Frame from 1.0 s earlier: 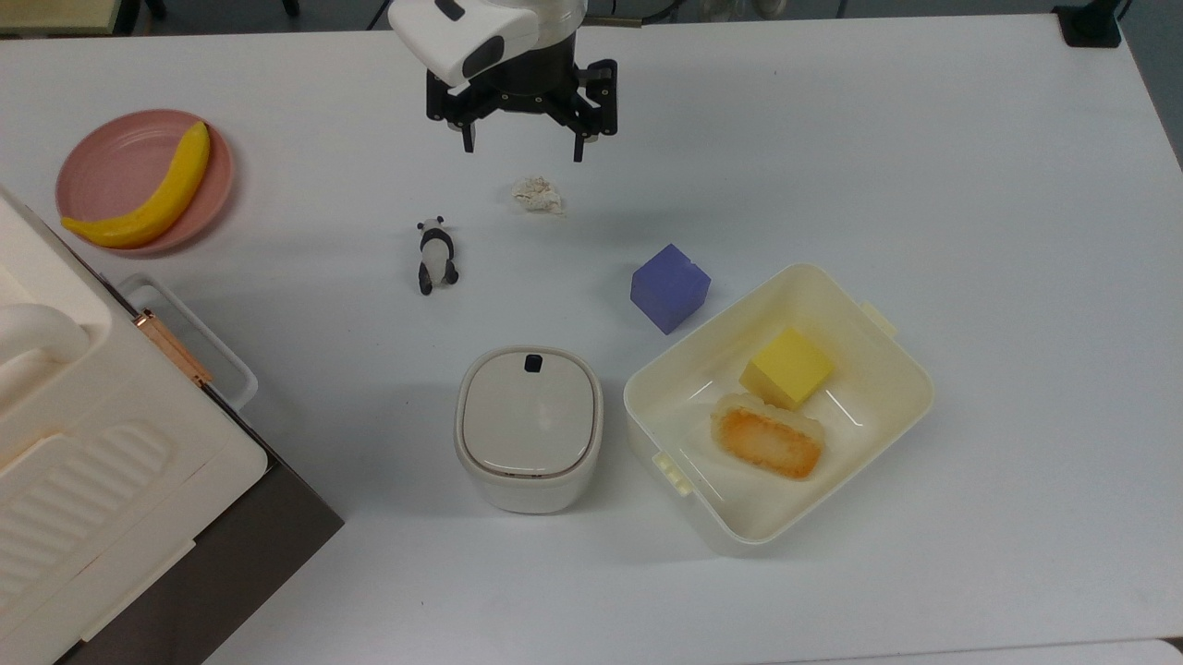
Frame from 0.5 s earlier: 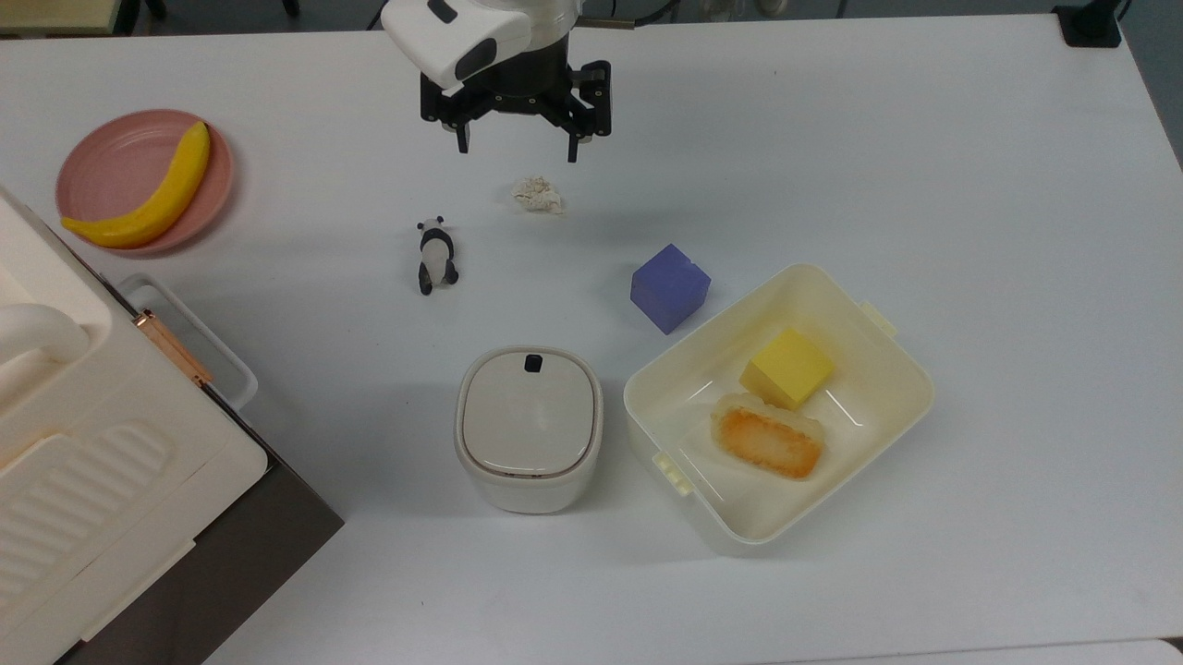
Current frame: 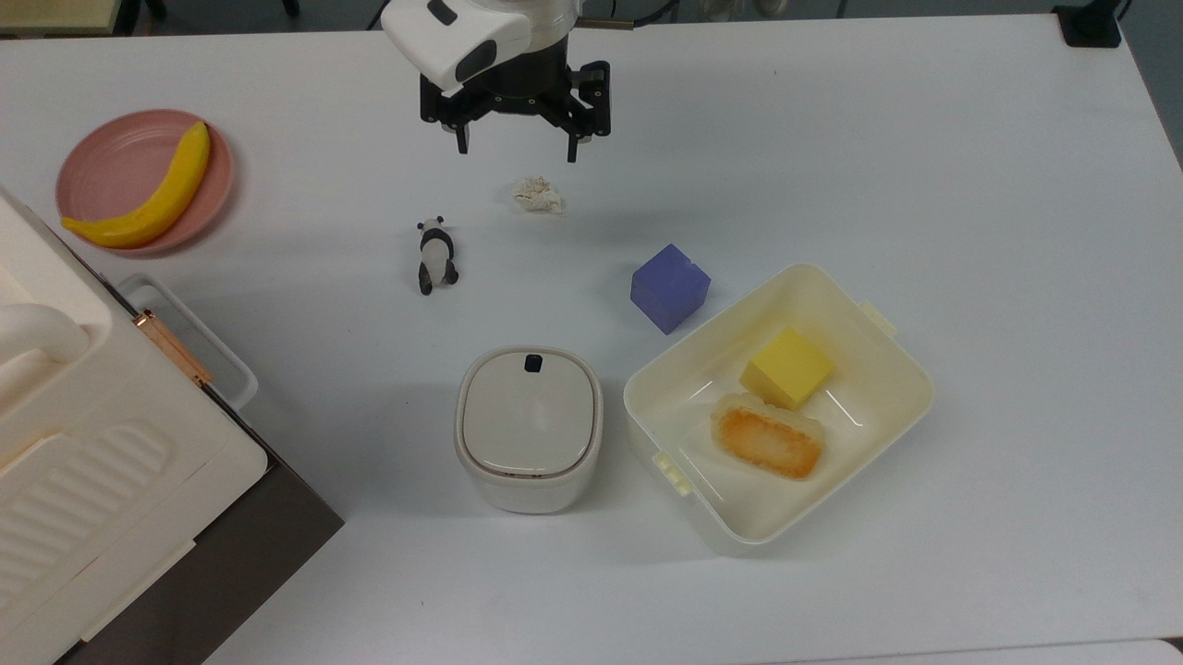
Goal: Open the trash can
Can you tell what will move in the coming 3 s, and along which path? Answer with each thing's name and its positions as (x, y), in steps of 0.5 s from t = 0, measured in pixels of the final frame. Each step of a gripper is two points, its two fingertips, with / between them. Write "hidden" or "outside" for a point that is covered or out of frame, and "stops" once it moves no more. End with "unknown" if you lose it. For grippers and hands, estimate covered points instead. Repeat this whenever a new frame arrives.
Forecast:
gripper: (470, 149)/(567, 158) (465, 150)/(562, 158) (486, 169)/(528, 170) (515, 246)/(516, 246) (516, 339)/(517, 339) (516, 365)/(517, 365) (518, 363)/(521, 363)

